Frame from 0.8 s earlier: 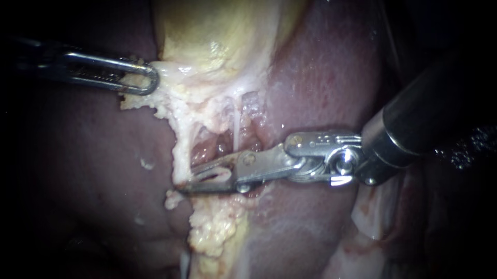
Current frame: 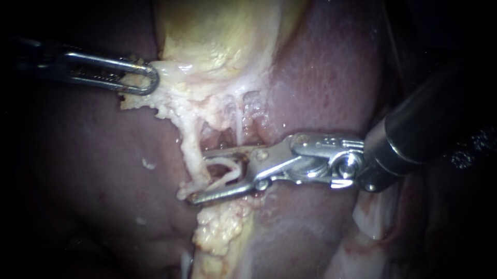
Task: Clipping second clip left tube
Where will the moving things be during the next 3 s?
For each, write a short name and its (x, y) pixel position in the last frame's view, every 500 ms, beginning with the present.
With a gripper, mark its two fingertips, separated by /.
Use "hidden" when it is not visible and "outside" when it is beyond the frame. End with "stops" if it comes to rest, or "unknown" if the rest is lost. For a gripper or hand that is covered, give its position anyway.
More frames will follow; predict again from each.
white surgical clip: (217, 174) (223, 186) (200, 188) (196, 186) (193, 183) (192, 193) (191, 203)
pale tissue tube: (193, 155) (196, 159) (187, 158) (188, 156) (189, 154) (189, 162) (190, 169)
right gripper: (188, 201)/(191, 162) (199, 214)/(196, 174) (178, 218)/(170, 177) (172, 214)/(166, 175) (166, 209)/(162, 172) (164, 215)/(162, 187) (163, 220)/(161, 201)

